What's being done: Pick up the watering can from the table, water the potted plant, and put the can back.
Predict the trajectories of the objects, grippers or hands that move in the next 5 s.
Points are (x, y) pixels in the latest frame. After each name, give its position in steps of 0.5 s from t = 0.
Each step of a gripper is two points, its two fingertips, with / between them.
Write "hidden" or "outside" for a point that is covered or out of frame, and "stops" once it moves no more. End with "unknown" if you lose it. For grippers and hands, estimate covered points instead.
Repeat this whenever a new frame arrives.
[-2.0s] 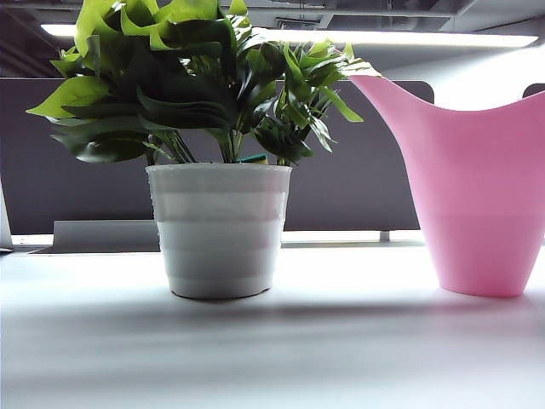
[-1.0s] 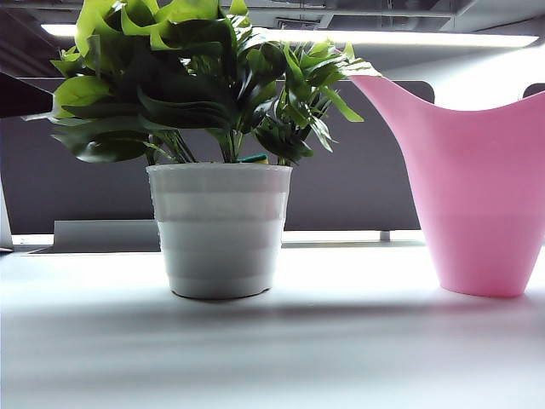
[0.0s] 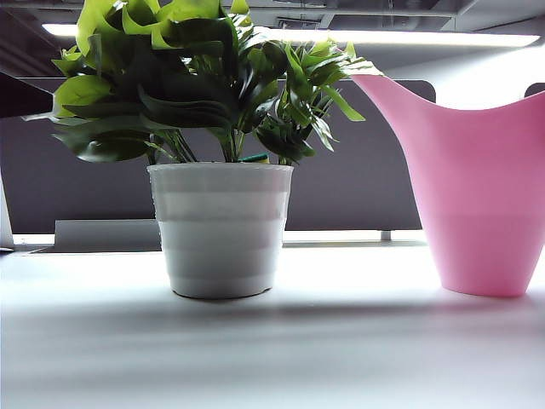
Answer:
pink watering can: (478, 184) (478, 184) (487, 183) (503, 122) (514, 51) (525, 26) (519, 20) (513, 16) (499, 13) (485, 9) (475, 9)
left gripper: (53, 100)/(51, 113) (53, 100)/(51, 113) (48, 103)/(49, 115) (32, 110)/(35, 121) (28, 112)/(32, 122) outside (6, 118)/(9, 126) (8, 117)/(11, 126) (11, 116)/(14, 125) stops

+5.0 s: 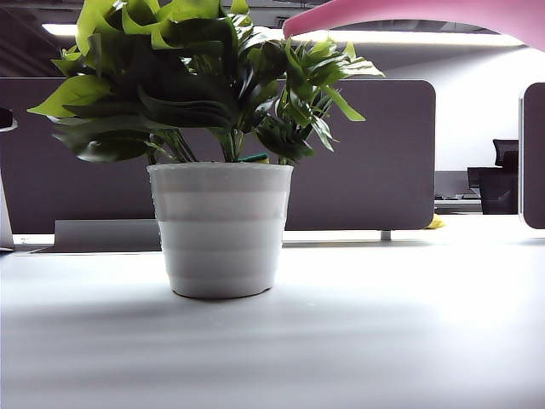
pink watering can: (475, 9) (475, 9) (468, 8) (464, 7) (460, 12) (458, 14) (458, 13) (468, 8) (526, 7) (534, 18) (530, 51)

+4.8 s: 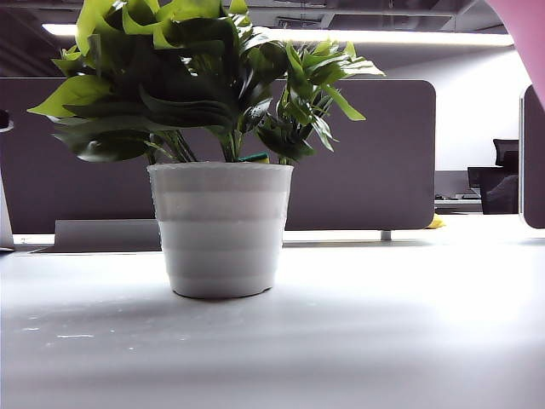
pink watering can: (533, 34) (522, 89) (514, 143) (509, 174) (500, 178) stops

